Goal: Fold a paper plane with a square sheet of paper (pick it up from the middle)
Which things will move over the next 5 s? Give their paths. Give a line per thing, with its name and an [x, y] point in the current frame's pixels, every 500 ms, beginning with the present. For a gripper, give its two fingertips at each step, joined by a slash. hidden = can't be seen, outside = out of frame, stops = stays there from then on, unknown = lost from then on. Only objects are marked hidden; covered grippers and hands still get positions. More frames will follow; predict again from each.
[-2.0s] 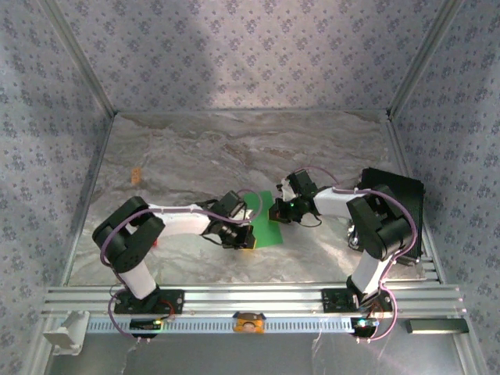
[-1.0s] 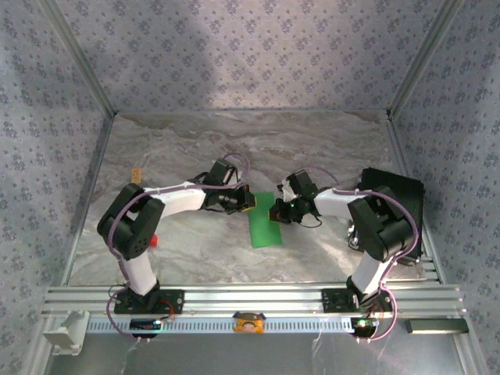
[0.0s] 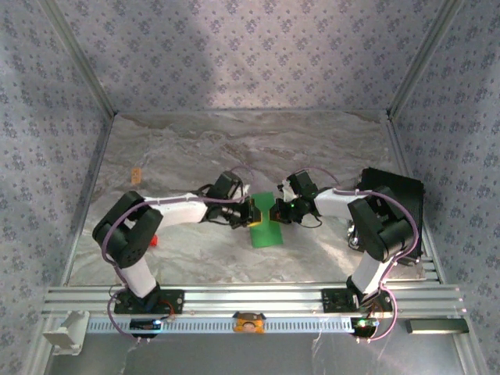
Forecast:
robot's left gripper: [261, 221]/[261, 221] [257, 239]/[257, 239] [256, 244]/[256, 244] [254, 246]/[254, 246] [253, 211]/[253, 211] [255, 200]/[256, 200] [253, 199]/[254, 199] stops
robot's right gripper: [270, 219]/[271, 219] [270, 219]/[271, 219] [271, 219]/[271, 219] [270, 219]/[271, 219] [270, 212]/[276, 214] [281, 221]/[289, 224] [276, 230]/[285, 234] [275, 233]/[284, 238] [275, 233]/[285, 238] [272, 230]/[282, 236] [269, 228]/[278, 233]

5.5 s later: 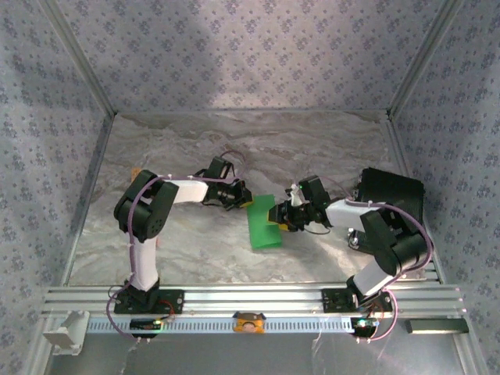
green folded paper: [264, 222] [263, 216] [262, 211] stops
robot's left gripper: [252, 202]/[252, 202] [252, 202]/[254, 200] [247, 196]/[254, 194] [253, 218]/[263, 224] [260, 220]/[273, 233] [265, 222]/[278, 239] [261, 219]/[273, 233] [266, 224]/[268, 227] [268, 221]/[268, 221] [273, 218]/[273, 218] [264, 220]/[264, 220]
robot's right gripper: [267, 220]/[274, 224] [271, 219]/[272, 220] [269, 210]/[270, 211] [268, 208]/[268, 208] [268, 208]/[268, 208] [268, 207]/[269, 208] [268, 207]/[269, 208] [268, 207]/[269, 208] [285, 196]/[292, 203] [293, 205]/[297, 208] [275, 222]/[276, 222]

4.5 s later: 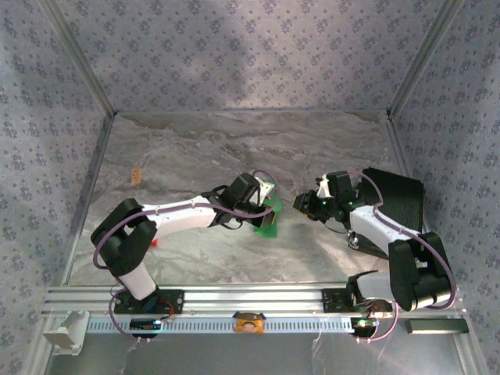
robot's left gripper: [273, 218]/[273, 218] [264, 220]/[264, 220] [265, 222]/[265, 222] [267, 222]/[267, 222] [266, 221]/[266, 221] [259, 220]/[259, 220] [259, 224]/[259, 224] [260, 224]/[260, 224] [258, 221]/[258, 221] stops
robot's right gripper: [293, 205]/[297, 209] [275, 222]/[276, 223] [278, 226]/[278, 226] [275, 222]/[277, 223] [273, 224]/[273, 224] [276, 227]/[276, 227] stops

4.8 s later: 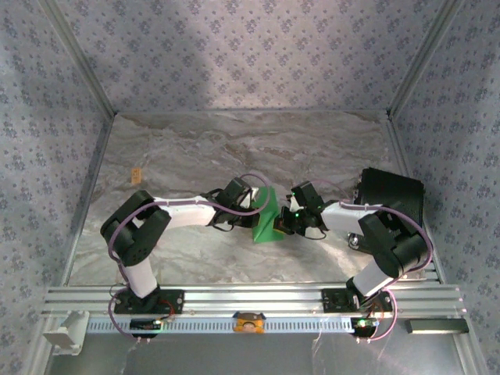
robot's right gripper: [274, 228]/[274, 228] [274, 228]/[275, 228] [274, 228]/[275, 228] [274, 228]/[275, 228] [274, 227]/[275, 228] [274, 227]/[275, 228] [274, 227]/[275, 228] [274, 227]/[275, 228] [274, 227]/[275, 228] [267, 216]/[267, 216] [265, 220]/[265, 220]

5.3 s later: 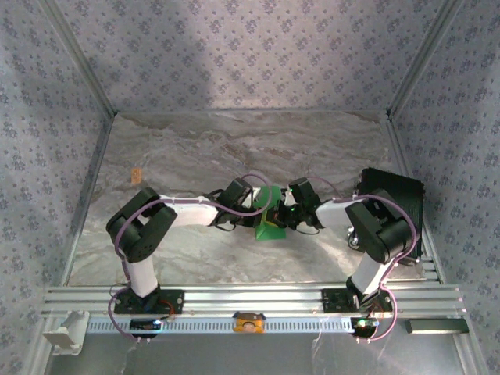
robot's left gripper: [260, 220]/[260, 220] [260, 220]/[260, 220] [260, 220]/[260, 220] [260, 220]/[260, 220] [260, 220]/[260, 220] [260, 220]/[261, 220] [253, 213]/[259, 213] [268, 227]/[268, 227] [269, 232]/[269, 232] [266, 233]/[266, 233] [259, 239]/[259, 239]
robot's right gripper: [265, 219]/[266, 219] [273, 213]/[273, 213] [276, 209]/[277, 210] [282, 209]/[283, 209] [268, 213]/[268, 214] [268, 218]/[268, 218] stops

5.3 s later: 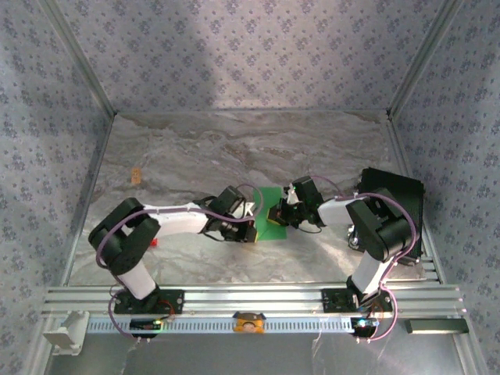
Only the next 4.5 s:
robot's left gripper: [255, 240]/[255, 240] [264, 224]/[265, 224] [263, 229]/[263, 229] [263, 229]/[263, 229] [262, 229]/[262, 229] [262, 229]/[262, 229] [261, 229]/[261, 229] [273, 221]/[273, 221] [270, 228]/[270, 228] [268, 229]/[269, 229]
robot's right gripper: [268, 217]/[268, 218] [268, 218]/[268, 218] [270, 217]/[271, 217] [267, 223]/[267, 223] [280, 211]/[280, 211] [278, 207]/[278, 208] [274, 216]/[275, 216] stops

